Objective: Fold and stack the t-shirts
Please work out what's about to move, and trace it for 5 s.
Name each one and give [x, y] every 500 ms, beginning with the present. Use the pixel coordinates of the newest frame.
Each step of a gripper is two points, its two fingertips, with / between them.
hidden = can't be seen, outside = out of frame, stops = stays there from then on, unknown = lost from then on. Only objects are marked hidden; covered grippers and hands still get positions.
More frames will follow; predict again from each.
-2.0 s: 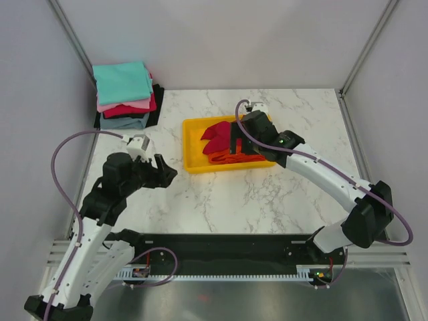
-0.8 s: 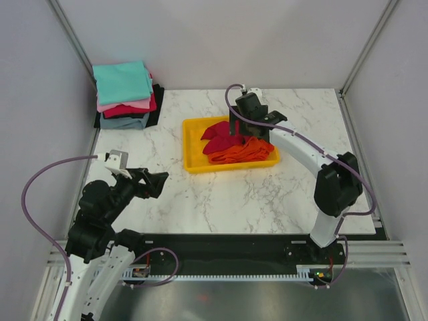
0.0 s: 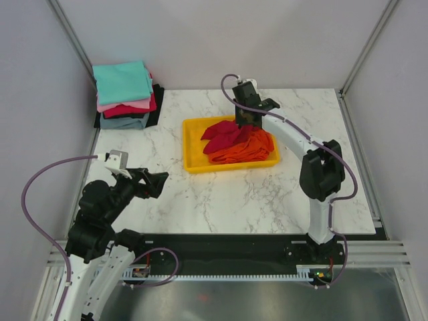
crimson t-shirt: [227, 136] [312, 94] [319, 152] stops
yellow plastic tray: [231, 142] [231, 142] [231, 142] [231, 143] [222, 153] [178, 169] [132, 167] [124, 170] [122, 171] [120, 170] [107, 165]
orange t-shirt: [243, 148] [243, 148] [243, 147] [243, 147] [235, 156] [193, 165] [147, 156] [138, 158] [137, 160] [134, 161] [123, 154]
robot's left gripper: [148, 168]/[167, 172] [149, 168]/[167, 172] [161, 166]/[179, 166] [179, 148]/[194, 147] [183, 158]/[184, 158] [138, 189]/[140, 188] [106, 201]/[107, 199] [96, 205]/[99, 192] [114, 176]/[120, 163] [163, 176]/[174, 170] [141, 170]/[152, 163]
robot's right gripper: [242, 120]/[242, 120] [367, 56]/[367, 56] [319, 123]/[344, 134] [299, 139]/[321, 147] [294, 144]/[316, 152] [281, 148]/[302, 155] [278, 148]/[298, 155] [277, 151]/[297, 157] [277, 153]/[297, 159] [279, 153]/[300, 160] [279, 148]/[300, 155]

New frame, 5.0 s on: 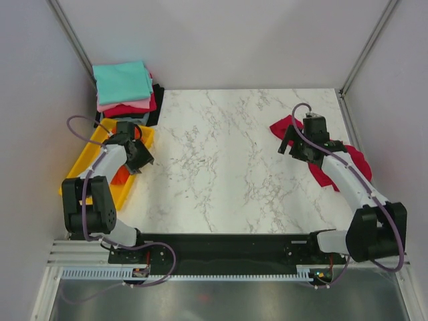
crimson t-shirt: [321, 153] [321, 153] [322, 154] [322, 154] [243, 151] [232, 155] stops
robot's left gripper: [141, 171]/[152, 164] [142, 159]/[154, 153] [144, 171]/[157, 166] [147, 172]/[160, 168] [147, 172]/[160, 167] [174, 187]/[186, 185] [184, 195]/[195, 192] [194, 193]/[194, 193] [191, 188]/[191, 188] [190, 191]/[190, 191] [188, 195]/[188, 195]
robot's right gripper: [280, 150]/[301, 157] [280, 119]/[295, 122] [285, 128]/[291, 129] [282, 129]/[282, 129] [214, 151]/[229, 148] [239, 151]/[260, 150] [263, 168]/[284, 169] [261, 172]/[281, 174] [245, 183]/[260, 182] [240, 178]/[251, 176] [245, 174]/[245, 174]

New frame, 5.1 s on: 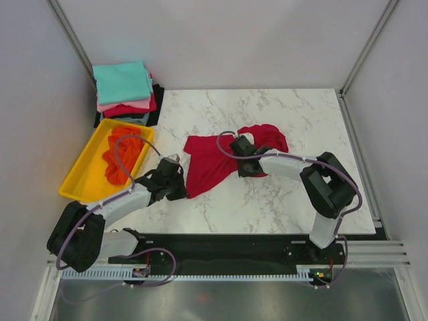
crimson t-shirt: [231, 156] [237, 138] [262, 160] [260, 171] [260, 178] [262, 179] [259, 179] [259, 179] [259, 179] [259, 178] [266, 178]
robot's left gripper: [188, 195]/[188, 195] [181, 142]/[181, 142] [122, 102]/[122, 102] [133, 112]/[133, 112] [179, 127]/[181, 127] [206, 159]/[213, 161] [217, 200]/[223, 204] [224, 201]/[233, 207] [225, 197]/[233, 202] [229, 197]/[229, 197] [218, 167]/[218, 167]
robot's right gripper: [245, 173]/[245, 173] [274, 102]/[274, 102] [414, 103]/[414, 103] outside [322, 126]/[322, 126] [320, 126]/[320, 126] [314, 134]/[314, 134] [314, 136]/[314, 136] [313, 135]/[313, 135] [314, 135]/[314, 135] [329, 125]/[329, 125]

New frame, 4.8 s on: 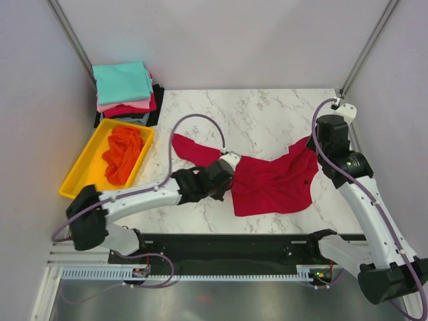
crimson t-shirt: [259, 177] [275, 178] [286, 182] [259, 184] [246, 184] [246, 185] [243, 166] [240, 151] stops
robot's left gripper: [223, 189]/[223, 189] [179, 143]/[179, 143] [145, 121]/[145, 121] [179, 105]/[196, 108] [175, 123]/[194, 124] [182, 153]/[200, 153] [185, 131]/[201, 129] [183, 116]/[199, 114] [163, 113]/[183, 111] [152, 190]/[166, 185] [155, 191]/[164, 186]
robot's right gripper: [315, 135]/[315, 135] [385, 128]/[385, 128] outside [290, 88]/[312, 93] [302, 103]/[323, 111] [278, 141]/[296, 149] [275, 117]/[290, 125] [271, 102]/[286, 110] [276, 97]/[293, 106] [284, 149]/[302, 158] [285, 152]/[304, 160]

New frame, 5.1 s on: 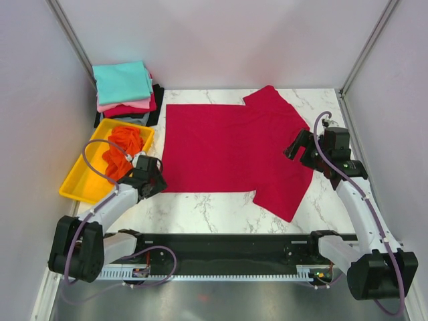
crimson t-shirt: [239, 150] [239, 150] [239, 150] [239, 150] [239, 150] [239, 148] [238, 141] [239, 133] stops
robot's left gripper: [155, 190]/[164, 185] [157, 189]/[160, 188] [160, 184]/[160, 184] [160, 183]/[160, 183] [161, 181]/[161, 181] [162, 182]/[162, 182] [166, 174]/[166, 174] [164, 157]/[164, 157] [160, 152]/[160, 152] [164, 147]/[164, 147] [166, 146]/[166, 146]
robot's right gripper: [285, 152]/[304, 160] [285, 166]/[304, 175] [275, 192]/[296, 201] [279, 206]/[296, 216] [284, 209]/[292, 215] [287, 210]/[287, 210] [292, 168]/[292, 168] [296, 138]/[296, 138] [292, 132]/[292, 132] [296, 130]/[296, 130] [296, 133]/[296, 133]

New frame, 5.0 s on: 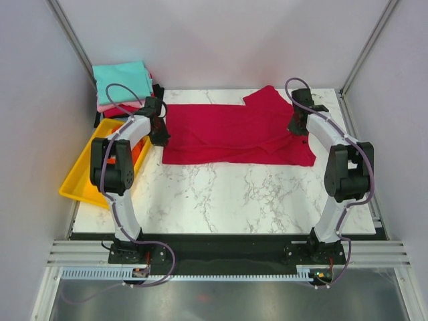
crimson t-shirt: [240, 132] [240, 132] [240, 132] [240, 132] [240, 132] [241, 138] [240, 143] stops
robot's left gripper: [166, 145]/[166, 145] [155, 140]/[171, 134] [156, 163]/[171, 155] [164, 165]/[175, 158] [170, 157]/[170, 157] [166, 161]/[166, 161] [156, 180]/[170, 170] [153, 169]/[169, 163] [156, 172]/[172, 168] stops
robot's right gripper: [296, 133]/[296, 133] [290, 111]/[307, 120] [309, 152]/[320, 162] [309, 157]/[312, 160] [311, 160]/[311, 160] [321, 160]/[321, 160] [322, 160]/[334, 174] [289, 144]/[297, 150] [280, 155]/[287, 160] [282, 155]/[285, 157] [283, 154]/[283, 154]

